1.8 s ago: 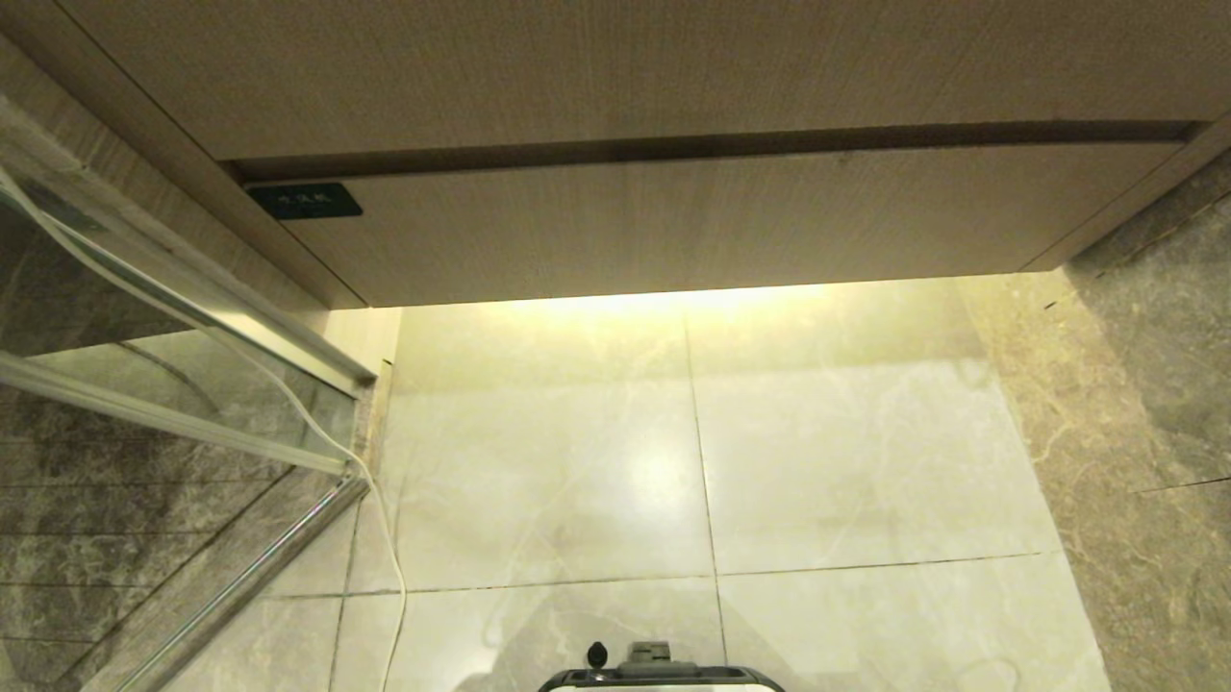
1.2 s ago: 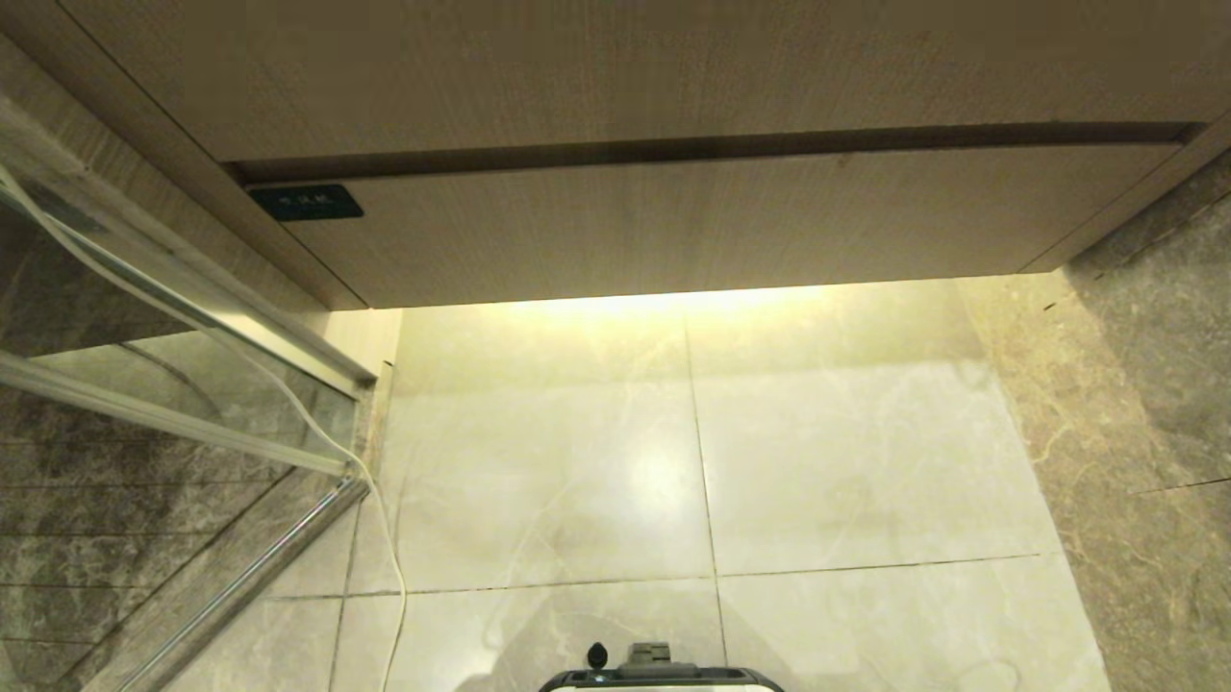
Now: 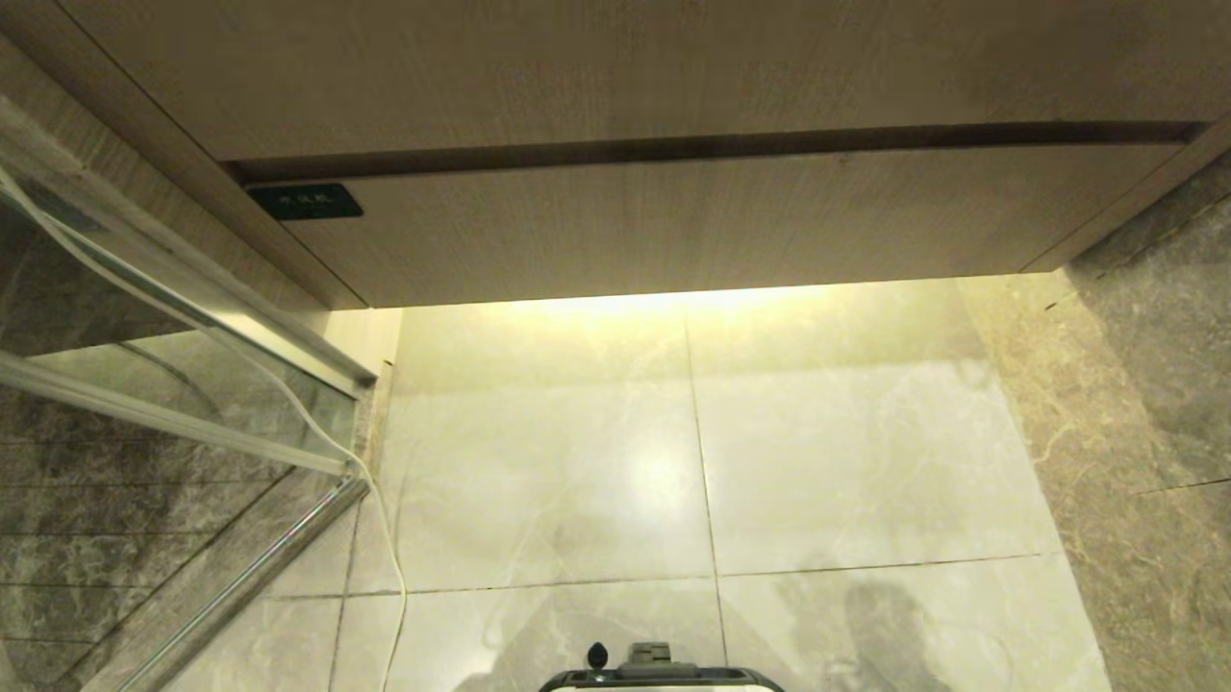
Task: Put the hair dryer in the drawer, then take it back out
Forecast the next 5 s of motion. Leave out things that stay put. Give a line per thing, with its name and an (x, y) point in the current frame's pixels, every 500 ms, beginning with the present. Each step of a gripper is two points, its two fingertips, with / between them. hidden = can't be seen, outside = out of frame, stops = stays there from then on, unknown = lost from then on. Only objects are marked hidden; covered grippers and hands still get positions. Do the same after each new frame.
wooden drawer: (704, 223) (704, 223) (704, 223) (704, 223) (704, 223) (704, 223) (704, 223) (704, 223) (704, 223) (704, 235) (701, 269)
robot's right gripper: outside (932, 282)/(974, 236) (876, 345)/(900, 252) (863, 253)/(922, 165) (841, 231)/(902, 142) (835, 240)/(888, 144) (830, 233)/(877, 136) (831, 220)/(879, 125) (823, 240)/(866, 152) (823, 274)/(860, 194) (832, 297)/(869, 222)

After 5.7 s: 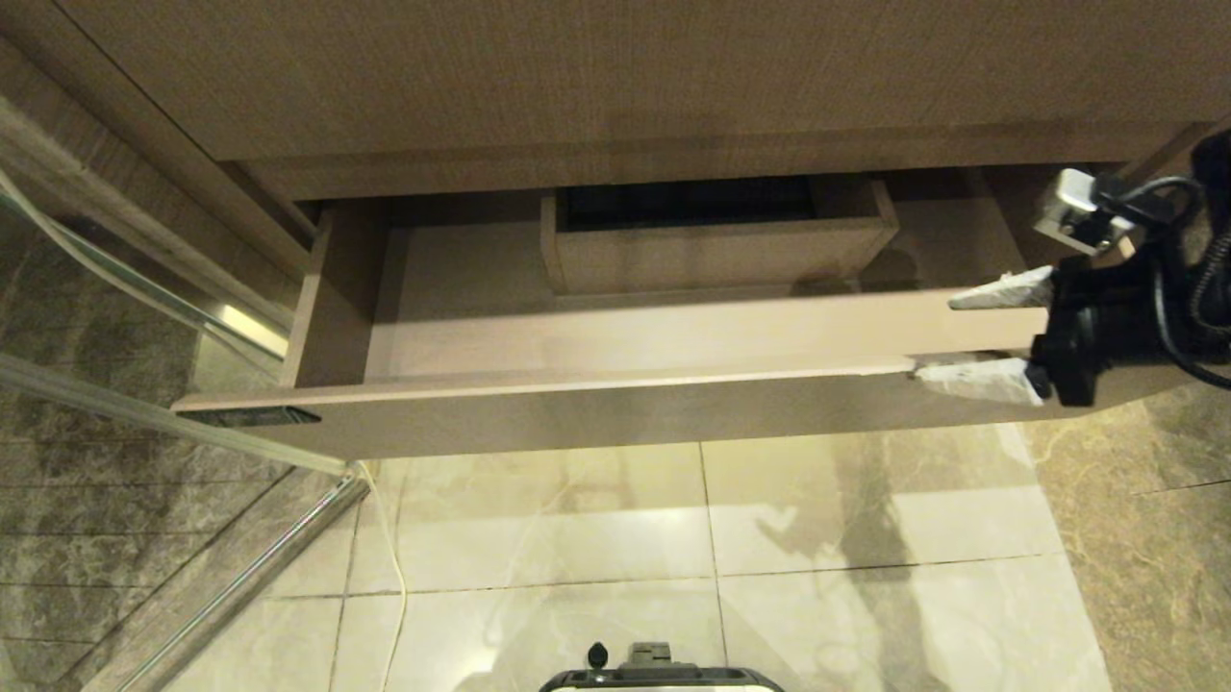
wooden drawer: (696, 321) (706, 366) (708, 395) (708, 398) (708, 398) (708, 398) (708, 398) (705, 403) (701, 412) stops
robot's right gripper: (917, 380)/(949, 300) (1183, 639)/(1203, 545) (1229, 507)/outside outside outside stops

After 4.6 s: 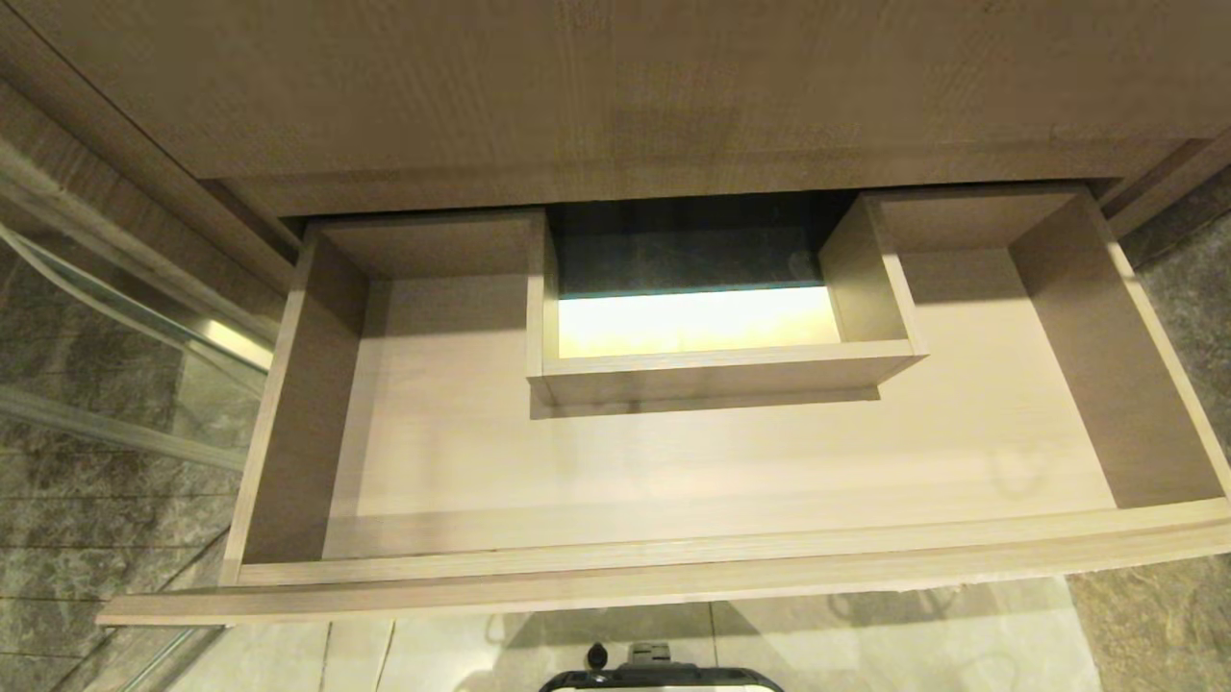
wooden drawer: (698, 415) (703, 415) (729, 423) (767, 435) (735, 442) (641, 446) (618, 449) (623, 454) (626, 459) (627, 464) (628, 478)
white hair dryer: hidden hidden hidden hidden hidden hidden hidden hidden (1028, 10) (957, 27) (952, 50)

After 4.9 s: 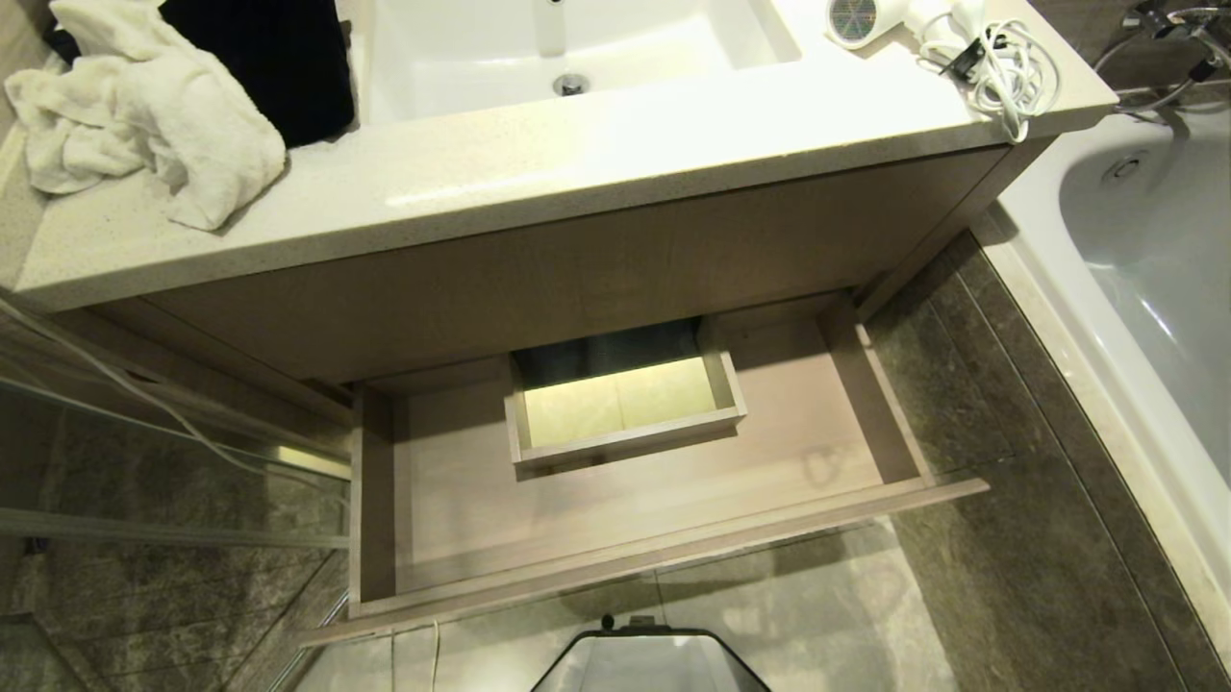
wooden drawer: (627, 467) (631, 507) (633, 545) (637, 575) (639, 588) stops
white hair dryer: (946, 40) (968, 78) (1000, 124) (1032, 183) (1046, 211) (1050, 221) stops
robot's right gripper: outside outside outside outside outside outside outside outside (1119, 219)/(1173, 173) (1048, 253)/(1095, 199) (1018, 262)/(1066, 208)

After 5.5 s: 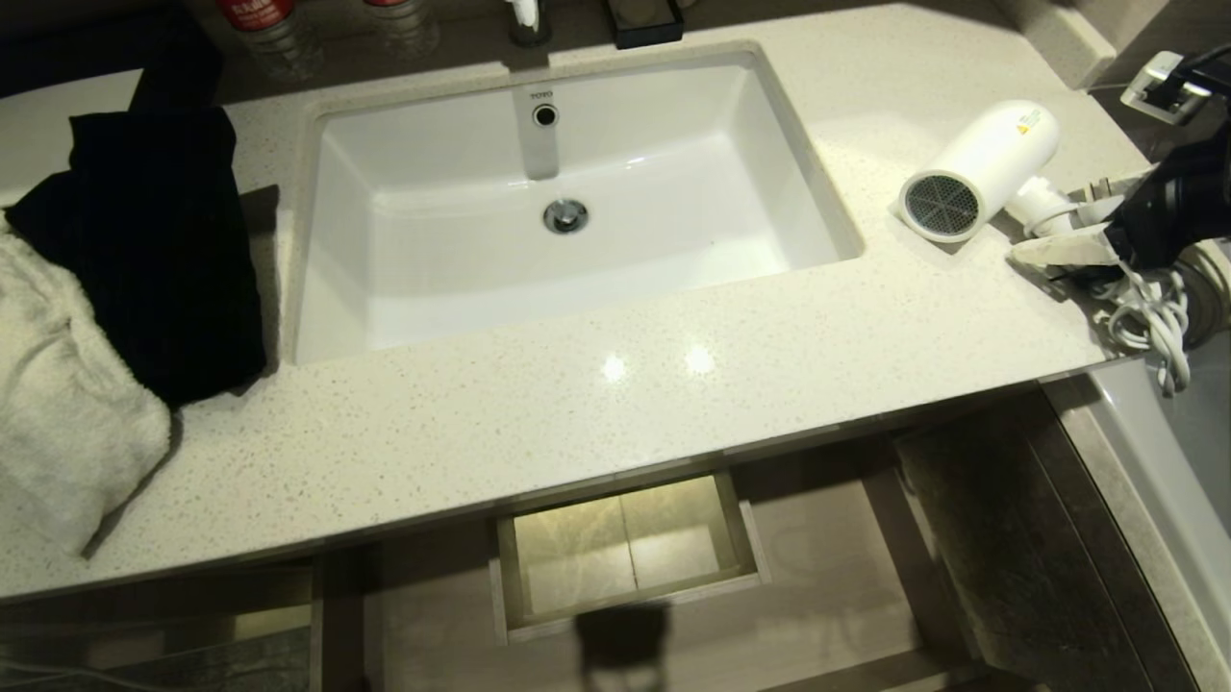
wooden drawer: (640, 598) (640, 598) (640, 598) (640, 597) (639, 579) (633, 547) (630, 510) (627, 477) (625, 476) (623, 475) (622, 462)
white hair dryer: (1054, 229) (1068, 222) (1085, 225) (1114, 187) (1152, 170) (1198, 181) (1212, 230) (1216, 253) (1218, 275) (1219, 297) (1217, 311)
robot's right gripper: (1014, 271)/(1067, 217) (1027, 263)/(1054, 235) (1057, 242)/(1081, 215) (1101, 221)/(1129, 189) (1155, 229)/(1186, 190) outside outside outside outside outside outside

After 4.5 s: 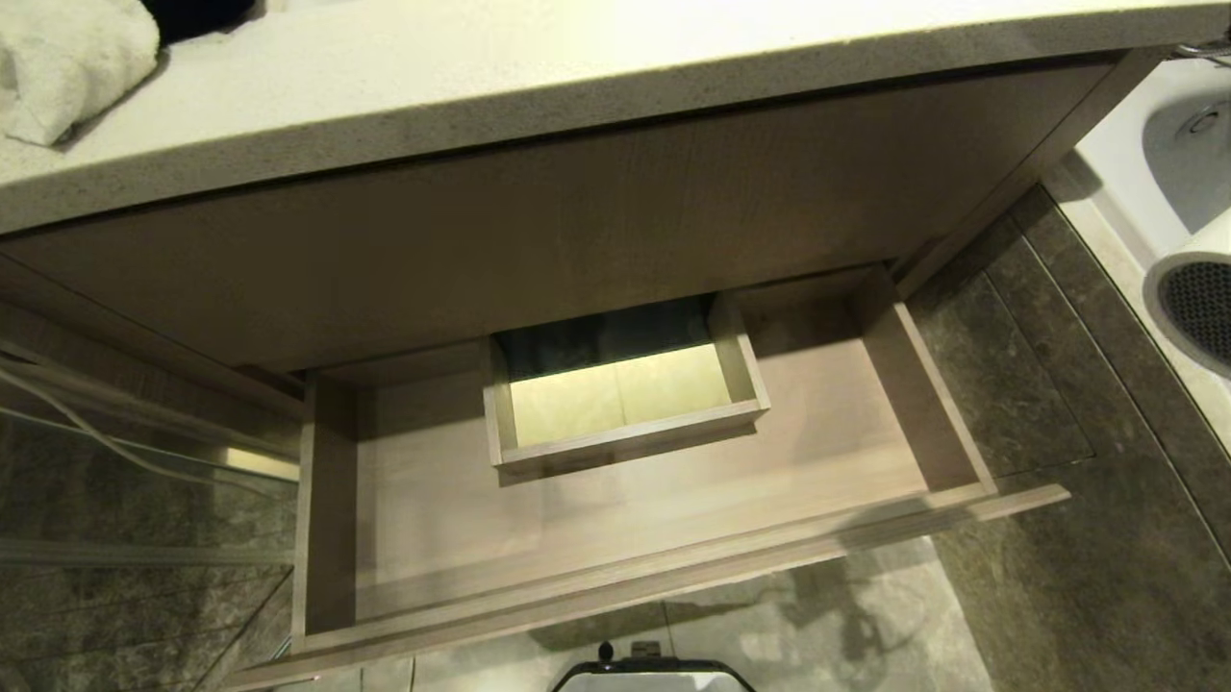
wooden drawer: (623, 475) (622, 462) (619, 450) stops
white hair dryer: (1219, 298) (1216, 312) (1213, 305) (1196, 264) (1130, 257) (995, 318) (901, 344) (871, 348) stops
robot's right gripper: outside outside outside outside (1125, 290)/(1152, 273) (959, 335)/(984, 326) (872, 337)/(899, 328) (855, 328)/(904, 310) (965, 269)/(1023, 252) (1150, 598)/(1153, 597) (1132, 623)/(1134, 622)

